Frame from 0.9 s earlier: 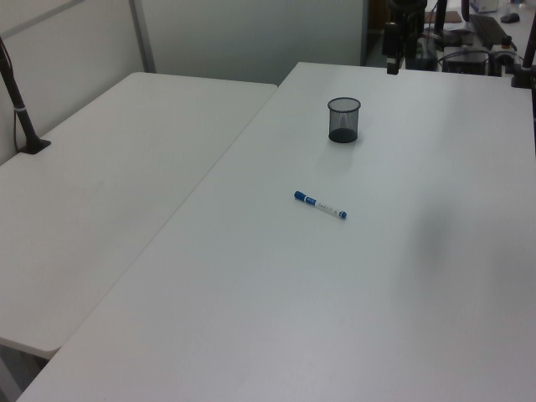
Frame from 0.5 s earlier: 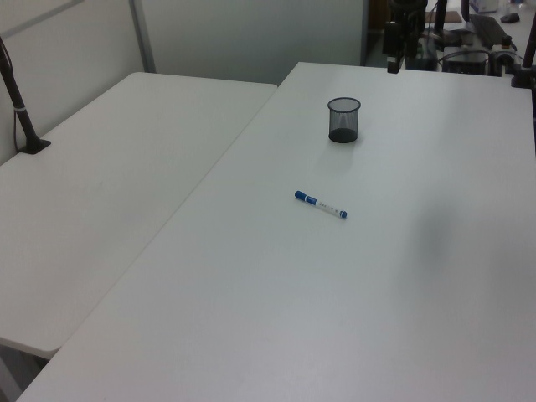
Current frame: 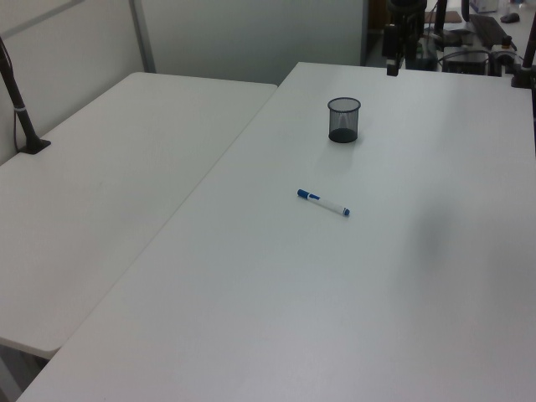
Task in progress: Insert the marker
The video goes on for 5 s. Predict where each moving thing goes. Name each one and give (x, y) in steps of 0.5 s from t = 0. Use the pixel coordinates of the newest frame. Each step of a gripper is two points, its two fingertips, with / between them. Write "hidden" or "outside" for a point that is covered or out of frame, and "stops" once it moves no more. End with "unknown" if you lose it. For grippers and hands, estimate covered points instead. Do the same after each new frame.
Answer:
blue and white marker: (323, 202) (322, 203) (323, 203) (323, 203) (322, 203) (322, 203) (324, 202) (317, 163) (320, 103) (325, 63) (332, 85)
gripper: (410, 59)/(393, 74) (381, 85)/(364, 100) (344, 136)/(323, 151) (333, 175)/(317, 188) (326, 188)/(313, 201) (325, 196)/(315, 206) (321, 200)/(317, 203) (311, 167)/(307, 170) (316, 94)/(312, 96) (323, 59)/(318, 61) (329, 74)/(324, 76)

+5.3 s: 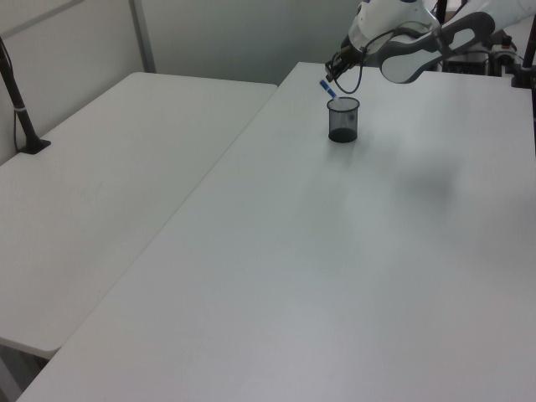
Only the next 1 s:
blue and white marker: (337, 100) (343, 113) (343, 113)
gripper: (334, 77)/(329, 80) (338, 81)/(329, 86) (329, 78)/(311, 86)

